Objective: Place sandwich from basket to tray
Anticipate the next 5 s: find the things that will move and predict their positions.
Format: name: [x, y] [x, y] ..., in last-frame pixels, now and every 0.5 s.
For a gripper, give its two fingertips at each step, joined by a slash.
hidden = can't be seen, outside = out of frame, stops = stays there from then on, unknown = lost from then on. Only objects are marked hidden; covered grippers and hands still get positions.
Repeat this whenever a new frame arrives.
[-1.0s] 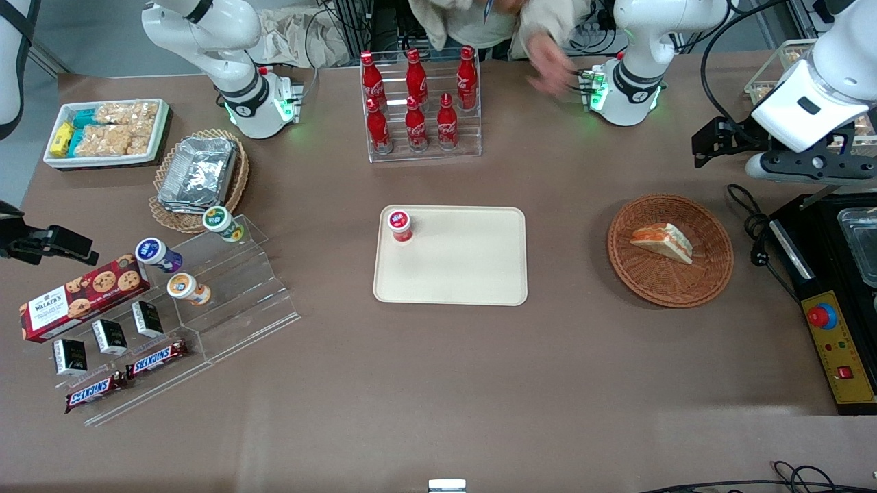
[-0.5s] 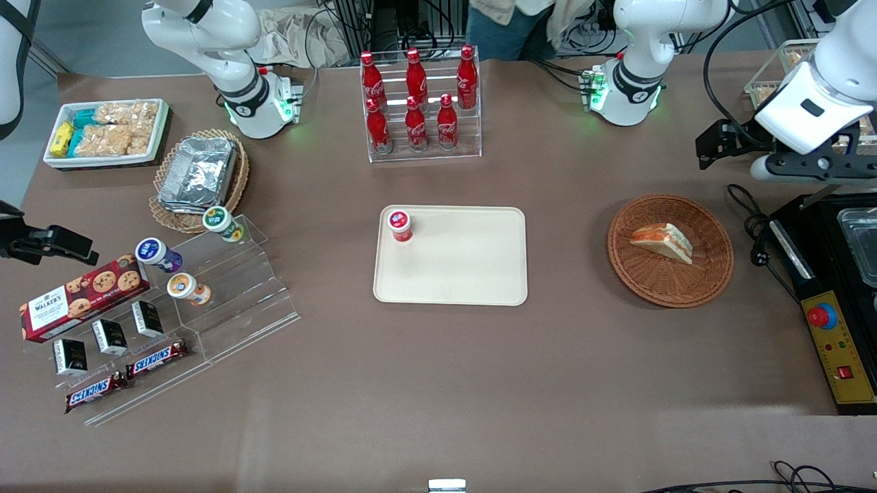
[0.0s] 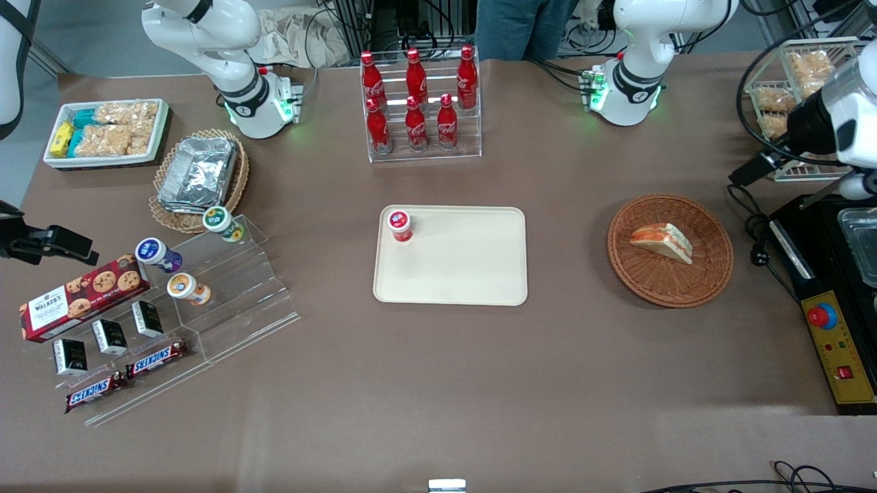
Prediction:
wrapped triangular sandwich: [663, 242] [663, 242] [663, 242] [663, 242] [663, 242] [662, 244] [592, 227] [528, 238] [510, 244] stops
gripper: [734, 183]/[776, 153] [707, 210]/[735, 175] [673, 238]/[690, 204] [657, 250]/[672, 219] [656, 247]/[664, 226] [658, 245]/[664, 235] [585, 214]/[595, 209] [507, 213]/[517, 212] [503, 226]/[512, 226] [497, 230]/[520, 232] [492, 223]/[535, 219]

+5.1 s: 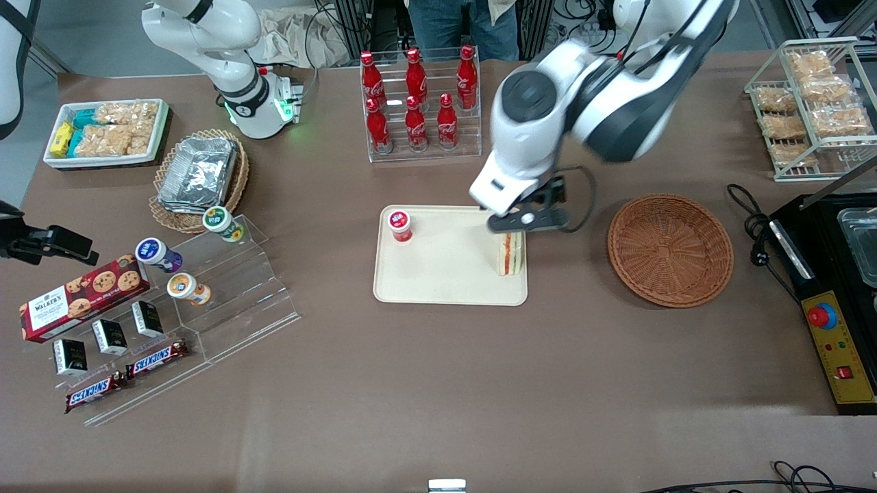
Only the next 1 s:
gripper: [499, 213]/[544, 209] [593, 200]/[648, 202] [612, 199]/[667, 203]

